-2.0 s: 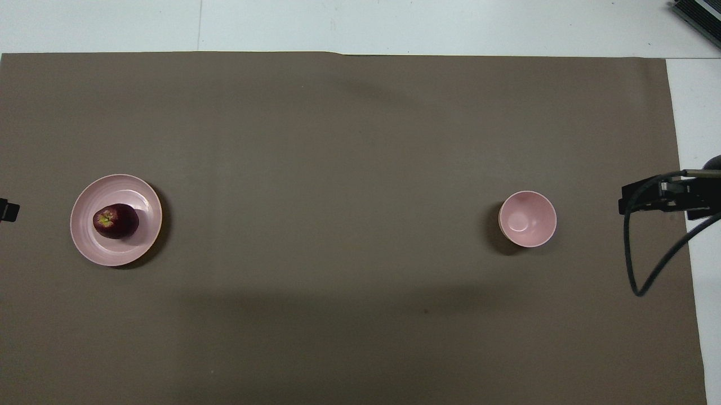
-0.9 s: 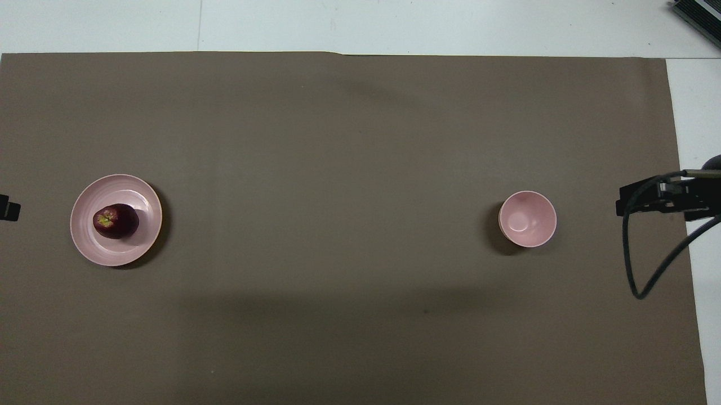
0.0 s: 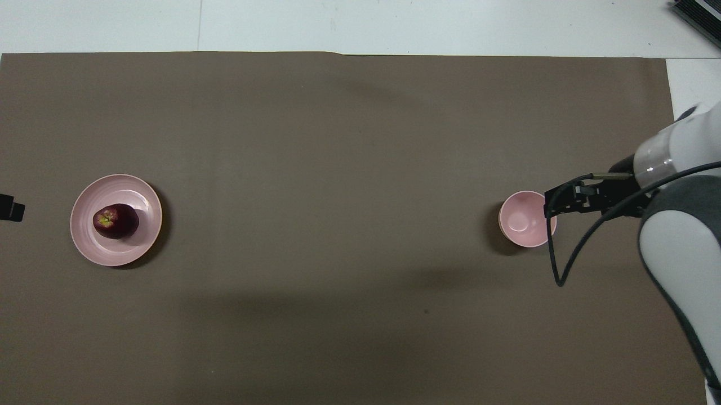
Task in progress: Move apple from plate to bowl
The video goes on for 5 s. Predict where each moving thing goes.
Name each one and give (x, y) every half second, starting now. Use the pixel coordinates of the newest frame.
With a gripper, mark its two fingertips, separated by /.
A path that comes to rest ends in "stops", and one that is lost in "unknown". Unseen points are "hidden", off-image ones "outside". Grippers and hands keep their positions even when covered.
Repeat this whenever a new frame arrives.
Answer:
dark red apple: (116, 220) (116, 220) (116, 220) (116, 220) (116, 220) (116, 220) (109, 215) (156, 213) (213, 201) (252, 206) (267, 200)
robot's left gripper: (12, 212)/outside (45, 209)/outside (93, 212)/(40, 210) (126, 209)/(81, 207) (124, 210)/(81, 210) (122, 217)/(94, 216) (114, 210)/(85, 210) (158, 205)/(134, 208) (213, 191)/(195, 199) (252, 197)/(234, 203) (268, 189)/(249, 197)
robot's right gripper: (600, 213)/(547, 211) (502, 219)/(458, 209) (434, 236)/(397, 210) (385, 239)/(356, 204) (360, 236)/(334, 196) (345, 234)/(321, 192) (332, 227)/(312, 182) (322, 223)/(307, 175) (304, 219)/(291, 169) (281, 216)/(271, 166) (274, 220)/(263, 170)

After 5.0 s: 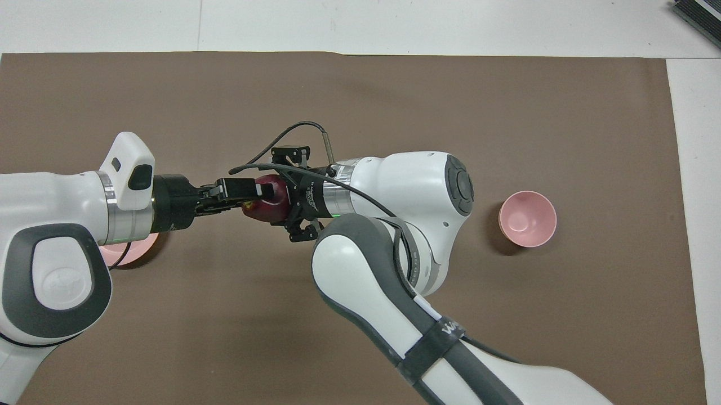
dark red apple: (268, 199) (267, 199) (279, 202) (314, 208) (405, 197) (495, 186) (542, 178) (541, 194) (531, 213) (525, 218) (525, 219)
robot's left gripper: (268, 189)/(249, 197) (266, 187)/(247, 196) (261, 184)/(230, 196) (236, 190)/(193, 193) (170, 182)/(120, 177) (74, 165)/(9, 155) (28, 188)/outside (24, 194)/outside (24, 196)/outside (24, 200)/outside (27, 201)/outside
robot's right gripper: (274, 220)/(263, 170) (269, 217)/(260, 178) (271, 217)/(261, 184) (319, 220)/(298, 191) (396, 202)/(365, 186) (504, 175)/(471, 176) (554, 166)/(521, 177) (549, 187)/(519, 195) (538, 207)/(511, 214) (545, 201)/(506, 210) (595, 182)/(548, 189)

